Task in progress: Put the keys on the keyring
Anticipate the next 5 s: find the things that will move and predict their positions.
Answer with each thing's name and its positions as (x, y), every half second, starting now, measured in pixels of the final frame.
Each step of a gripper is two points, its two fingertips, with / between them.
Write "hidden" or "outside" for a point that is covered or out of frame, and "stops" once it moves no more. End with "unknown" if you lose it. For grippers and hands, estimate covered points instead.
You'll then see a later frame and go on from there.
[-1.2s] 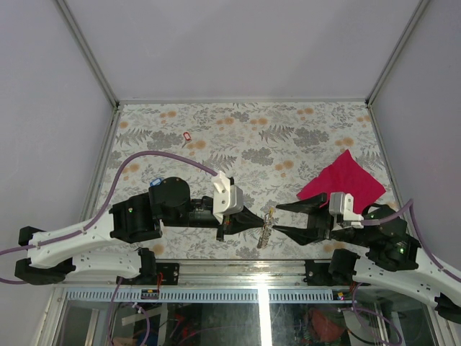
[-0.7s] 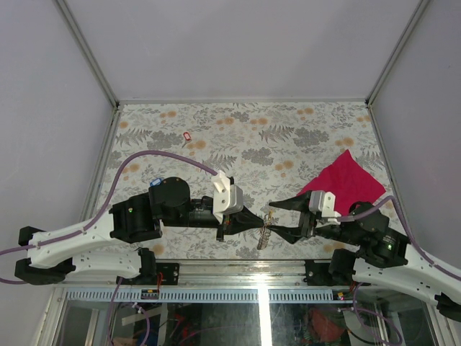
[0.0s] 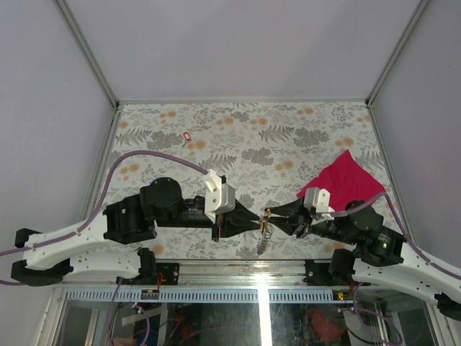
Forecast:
large metal keyring with yellow grip: (264, 233) (271, 224) (273, 213) (267, 208) (241, 184) (245, 193) (252, 200) (255, 202) stops
robot's left gripper: (261, 220)/(262, 226) (255, 205)/(260, 220) (218, 170)/(237, 185) (191, 175)/(215, 184) (185, 184)/(209, 190) (181, 190)/(205, 195) (184, 192)/(208, 197) (192, 194)/(217, 195) (177, 188)/(203, 187) (171, 188)/(197, 188) (169, 189)/(195, 191)
robot's right gripper: (263, 215)/(264, 211) (273, 206)/(275, 202) (275, 199)/(278, 196) (273, 197)/(276, 194) (252, 180)/(254, 178) (253, 188)/(255, 186) (262, 201)/(270, 194) (265, 192)/(286, 180) (288, 200)/(310, 188) (290, 203)/(312, 191) (289, 204)/(311, 192)

